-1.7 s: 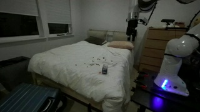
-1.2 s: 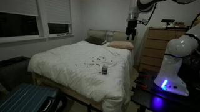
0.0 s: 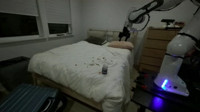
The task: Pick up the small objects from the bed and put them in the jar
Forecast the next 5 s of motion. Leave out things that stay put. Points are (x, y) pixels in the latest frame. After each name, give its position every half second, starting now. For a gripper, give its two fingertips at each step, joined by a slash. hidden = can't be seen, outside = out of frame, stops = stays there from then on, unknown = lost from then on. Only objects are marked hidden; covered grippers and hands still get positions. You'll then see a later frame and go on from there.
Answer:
gripper: (125, 41)/(120, 41) (126, 43)/(120, 42) (125, 45)/(118, 43) (124, 48)/(118, 46) (123, 51)/(117, 50) (123, 55)/(118, 55) (121, 57)/(116, 57) (120, 60)/(115, 60) (120, 62)/(115, 62) (119, 63)/(115, 63) (118, 63)/(115, 63)

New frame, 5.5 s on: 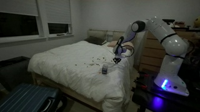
small brown nut: (116, 63) (116, 62) (116, 57) (113, 54) (110, 55) (108, 58) (107, 61) (106, 63) (106, 65) (105, 65) (105, 66)
gripper: (117, 64)/(116, 64) (116, 63)/(116, 63) (117, 57)/(116, 57) (114, 53)/(114, 53) (110, 55)/(109, 55) (108, 58)/(107, 58) (107, 61)/(107, 61) (107, 63)/(107, 63) (105, 64)/(105, 64) (105, 65)/(105, 65) (106, 65)/(104, 66)

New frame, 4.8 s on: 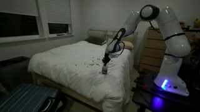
gripper: (105, 65)/(104, 66) (105, 66)/(105, 66) (105, 65)/(105, 65) (106, 58)/(105, 58) (109, 52)/(109, 52) (115, 50)/(112, 50) (116, 50)/(111, 50) (114, 52)/(109, 52) (114, 53)/(109, 53) (113, 52)/(108, 52) (110, 54)/(105, 54)

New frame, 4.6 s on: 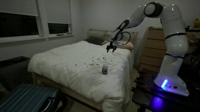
small brown nut: (104, 64) (104, 64) (104, 64) (104, 64) (104, 64) (104, 64) (104, 64) (104, 63) (104, 63) (104, 62) (104, 58)
gripper: (113, 52)/(108, 52) (109, 54)/(104, 55) (107, 58)/(102, 59) (107, 60)/(102, 61) (107, 62)/(102, 63) (107, 63)/(102, 64) (106, 63)/(102, 65) (105, 64)/(103, 65) (104, 65)/(103, 65) (104, 63)/(104, 63) (104, 58)/(104, 58)

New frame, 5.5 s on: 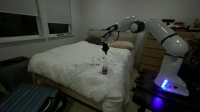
small brown nut: (106, 54) (108, 56) (110, 57) (110, 57) (110, 58) (110, 59) (107, 61) (105, 63) (106, 64) (106, 65) hidden
gripper: (106, 54)/(106, 54) (107, 56)/(107, 56) (109, 57)/(109, 57) (110, 57)/(110, 57) (110, 58)/(110, 58) (110, 59)/(110, 59) (105, 62)/(105, 62) (105, 62)/(105, 62) (106, 64)/(106, 64) (105, 65)/(105, 65) (105, 65)/(104, 66)

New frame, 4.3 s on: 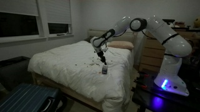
gripper: (106, 65)/(106, 65) (105, 65)/(105, 65) (105, 64)/(104, 66) (103, 61)/(101, 63) (99, 57)/(96, 60) (100, 58)/(95, 61) (100, 58)/(95, 61) (102, 59)/(96, 62) (102, 60)/(97, 62) (101, 63)/(96, 65) (101, 64)/(96, 65)

